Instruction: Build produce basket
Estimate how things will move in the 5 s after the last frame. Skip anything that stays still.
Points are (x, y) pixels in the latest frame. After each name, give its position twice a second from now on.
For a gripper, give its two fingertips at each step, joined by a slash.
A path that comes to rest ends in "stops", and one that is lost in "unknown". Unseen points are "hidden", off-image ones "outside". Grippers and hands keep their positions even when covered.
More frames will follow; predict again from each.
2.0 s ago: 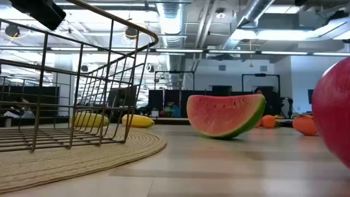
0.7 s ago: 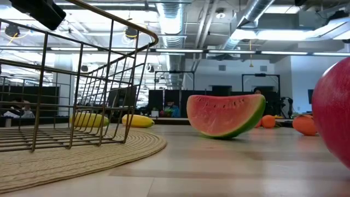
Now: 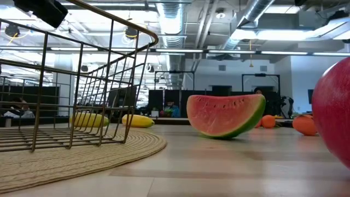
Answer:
robot's left gripper: (63, 19)/(63, 19) outside outside outside outside (92, 2)/outside (97, 22)/(101, 17) (84, 51)/(81, 50) (88, 76)/(81, 74) (81, 93)/(78, 92) (82, 107)/(86, 109)
robot's right gripper: outside outside outside outside outside outside outside/(231, 5) outside outside outside outside

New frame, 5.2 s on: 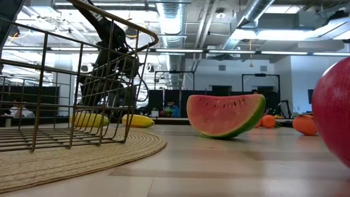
yellow-green banana: (89, 120) (89, 120) (89, 120) (89, 120) (89, 120) (88, 120) (84, 109) (96, 55) (92, 16) (62, 5) (53, 27)
robot's left gripper: (85, 108)/(90, 111) (89, 110)/(95, 112) (86, 115)/(92, 117) (86, 115)/(92, 117) (85, 115)/(92, 117) (75, 126)/(82, 128) (82, 124)/(83, 124) (108, 75)/(109, 75) (87, 21)/(88, 21) (73, 19)/(75, 18) (73, 56)/(74, 56)

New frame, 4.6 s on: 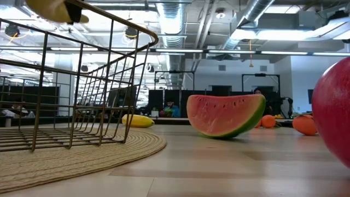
yellow-green banana: (55, 8) (52, 32) (51, 52) (51, 72) (61, 105) (70, 122) stops
robot's left gripper: (70, 26)/(72, 25) (77, 58)/(78, 58) (74, 60)/(75, 60) (60, 88)/(61, 88) (60, 89)/(69, 92) (88, 50)/(101, 52) (113, 19)/(117, 18) (136, 43)/(134, 41) (135, 82)/(131, 81) (143, 102)/(140, 101) (142, 111)/(136, 110)

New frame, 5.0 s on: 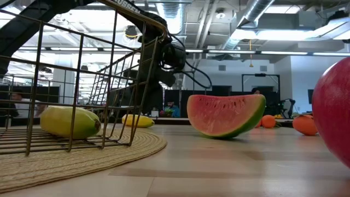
yellow-green banana: (71, 122) (71, 122) (71, 122) (71, 122) (71, 122) (71, 122) (71, 122) (78, 122) (87, 122) stops
yellow banana: (138, 121) (133, 120) (141, 97) (139, 33) (79, 10) (30, 13) (38, 49) (41, 91) (24, 120) (15, 124) (15, 124)
robot's left gripper: (142, 111)/(136, 110) (136, 123)/(130, 123) (145, 101)/(143, 100) (154, 27)/(153, 24) outside outside (63, 64)/(50, 58) (71, 77)/(60, 73) (87, 79)/(61, 71) (117, 21)/(108, 14) outside
robot's right gripper: outside outside outside outside outside outside outside outside outside outside (248, 37)/(256, 45)

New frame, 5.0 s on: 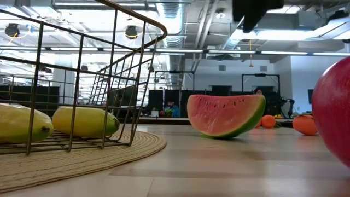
watermelon slice: (226, 115) (226, 115) (223, 115) (221, 114) (220, 97) hidden hidden hidden hidden hidden hidden
robot's left gripper: outside (75, 8)/outside (70, 15)/(57, 4) (70, 15)/(57, 4) (70, 15)/(57, 4) (68, 15)/(54, 4) outside outside outside outside outside
robot's right gripper: (248, 37)/(256, 45) (234, 89)/(249, 90) (221, 104)/(237, 104) (217, 123)/(233, 124) (222, 116)/(226, 116) outside/(175, 5) outside outside outside outside outside

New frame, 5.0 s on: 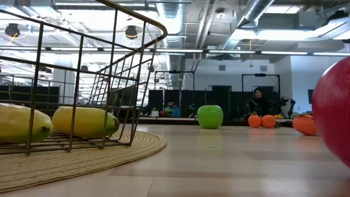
yellow-green banana: (85, 122) (85, 122) (85, 122) (85, 122) (85, 122) (85, 122) (86, 122) (93, 124) (101, 123) (108, 123) (109, 123)
watermelon slice: hidden hidden (72, 3) (35, 5) (21, 43) (17, 62) (15, 73) (15, 82) (20, 89) (23, 99) (23, 117)
wire basket: (68, 82) (68, 82) (68, 82) (68, 82) (68, 82) (68, 82) (68, 82) (79, 80) (81, 81) stops
robot's left gripper: outside outside outside outside (47, 45)/(45, 31) (48, 74)/(46, 65) (44, 67)/(40, 56) (42, 91)/(36, 81) (52, 96)/(45, 87) (62, 73)/(52, 49) (111, 2)/outside

